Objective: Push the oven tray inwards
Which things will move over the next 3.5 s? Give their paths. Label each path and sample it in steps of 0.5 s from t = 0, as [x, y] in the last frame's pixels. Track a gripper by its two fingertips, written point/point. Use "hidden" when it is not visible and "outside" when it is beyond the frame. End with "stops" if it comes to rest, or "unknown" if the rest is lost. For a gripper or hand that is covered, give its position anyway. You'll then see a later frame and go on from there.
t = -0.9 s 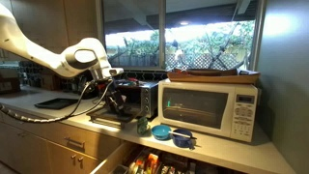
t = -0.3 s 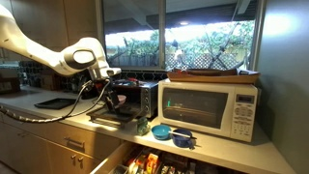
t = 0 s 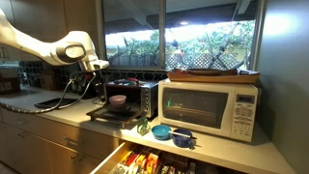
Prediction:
oven tray: [119, 105] [119, 105] [119, 105] [119, 105] [119, 105] [121, 104] [124, 102] [128, 99]
pink bowl: [117, 100] [117, 100] [117, 100] [117, 100] [117, 100] [120, 99] [123, 97] [128, 94]
gripper: [105, 102]/[101, 98] [104, 96]/[102, 91] [100, 106]/[94, 103] [102, 110]/[95, 107] [105, 114]/[97, 110] [112, 108]/[103, 106] [118, 104]/[109, 102] [123, 100]/[115, 97]

